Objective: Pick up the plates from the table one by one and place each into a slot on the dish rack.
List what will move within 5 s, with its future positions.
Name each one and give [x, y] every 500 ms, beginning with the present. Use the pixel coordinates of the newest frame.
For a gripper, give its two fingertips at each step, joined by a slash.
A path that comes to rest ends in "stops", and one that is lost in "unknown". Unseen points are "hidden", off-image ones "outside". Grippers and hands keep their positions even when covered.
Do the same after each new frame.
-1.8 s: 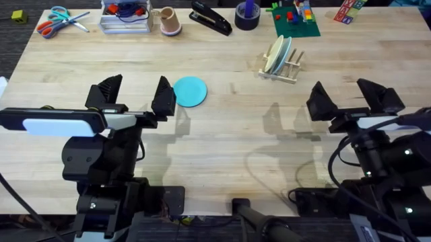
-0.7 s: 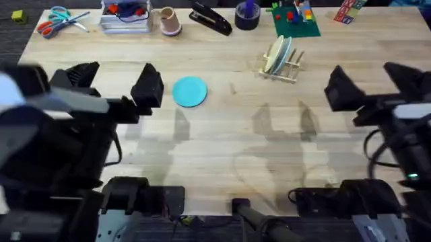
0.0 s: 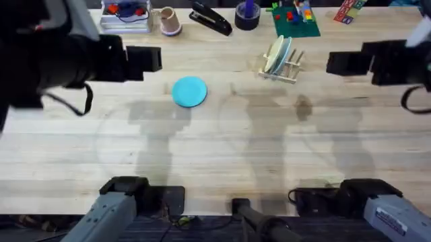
robot's left gripper: [102, 54]/[147, 55] [118, 63]/[157, 64] [149, 60]/[149, 60] [165, 60]/[165, 60] [177, 75]/[177, 75] [175, 81]/[175, 81] [178, 89]/[178, 89] stops
robot's right gripper: [334, 62]/[377, 61] [325, 63]/[365, 61] [325, 63]/[365, 61] [325, 64]/[365, 61] [325, 64]/[365, 61] [325, 64]/[365, 61] [325, 64]/[365, 61] [324, 64]/[364, 61] [284, 57]/[321, 50] [231, 58]/[261, 54] [205, 75]/[229, 74]

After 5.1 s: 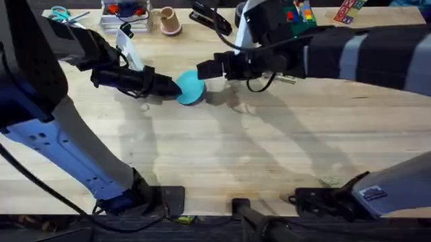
turquoise plate: [189, 87] [189, 87] [188, 87] [188, 87] [204, 78] [234, 70] [272, 54] [303, 39] [321, 34] [329, 35] [314, 40]
robot's left gripper: [179, 90]/[179, 90] [179, 90]/[179, 90] [179, 90]/[179, 90] [179, 90]/[179, 90] [177, 89]/[177, 89] [165, 67]/[165, 67] [173, 60]/[173, 60] [174, 40]/[188, 45] [164, 36]/[197, 50] stops
robot's right gripper: [202, 76]/[226, 75] [190, 83]/[213, 83] [193, 82]/[203, 83] [197, 85]/[197, 85] [208, 78]/[208, 78] [242, 68]/[242, 68] [280, 50]/[280, 50] [321, 27]/[321, 27] [339, 23]/[339, 23] [345, 23]/[345, 23] [327, 28]/[327, 28]

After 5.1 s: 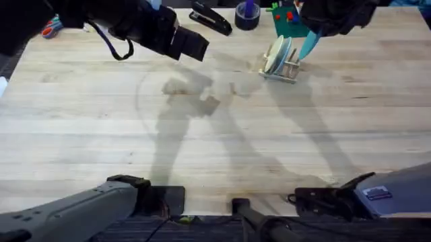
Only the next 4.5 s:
turquoise plate: [310, 42] [306, 44] [295, 53] [289, 58] stops
robot's right gripper: [324, 29]/[324, 29] [319, 33]/[319, 33] [307, 41]/[307, 41] [299, 49]/[299, 49] [298, 49]/[298, 49] [297, 48]/[301, 49] [298, 48]/[302, 49] [303, 23]/[327, 26] [311, 27]/[353, 30] [312, 28]/[361, 31]

